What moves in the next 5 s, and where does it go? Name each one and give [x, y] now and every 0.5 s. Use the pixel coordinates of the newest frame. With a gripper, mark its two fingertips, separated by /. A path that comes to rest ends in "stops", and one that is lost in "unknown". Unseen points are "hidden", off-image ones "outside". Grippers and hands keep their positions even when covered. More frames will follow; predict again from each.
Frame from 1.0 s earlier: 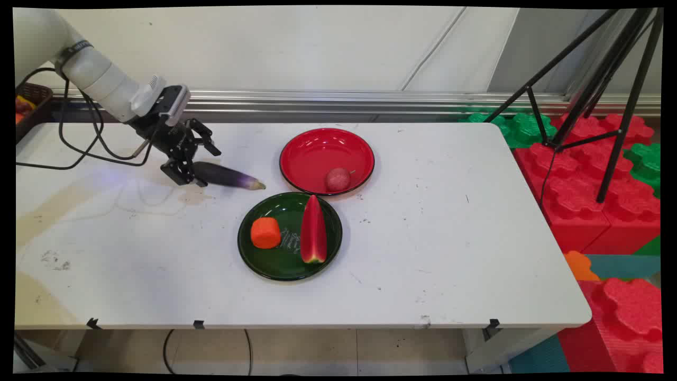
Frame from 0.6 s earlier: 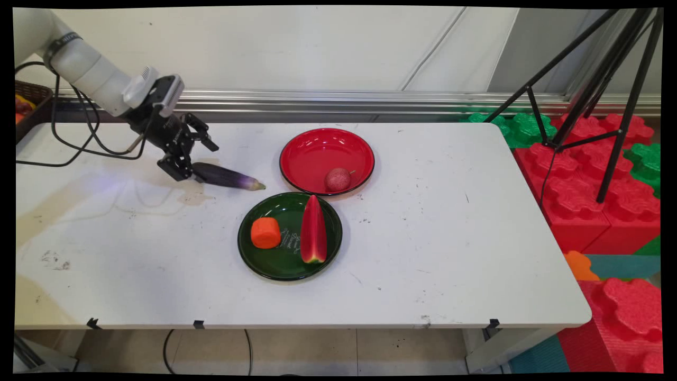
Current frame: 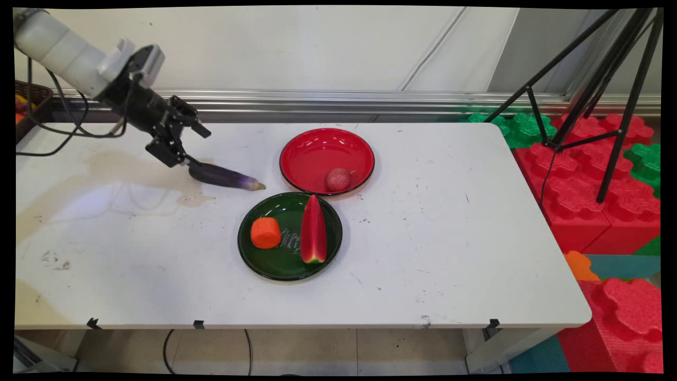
orange carrot chunk: [266, 233] [266, 233] [266, 233] [266, 233] [266, 233] [266, 233] [266, 233] [266, 233] [266, 233] [265, 225] [257, 208]
black robot gripper: [195, 167]/[208, 135] [197, 154]/[203, 123] [196, 145]/[200, 115] [205, 158]/[212, 126] [221, 186]/[232, 152] [240, 212]/[248, 177] [251, 227]/[257, 192] [261, 242]/[267, 208] [271, 243]/[272, 216] [271, 236]/[273, 212] [263, 219]/[267, 195]

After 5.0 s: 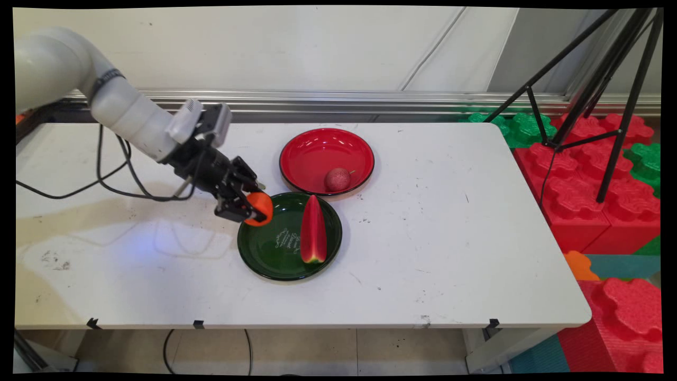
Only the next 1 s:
orange carrot chunk: [257, 208] [235, 197] [210, 194]
black robot gripper: [263, 219]/[267, 195] [242, 206]/[246, 183] [217, 203]/[222, 181]

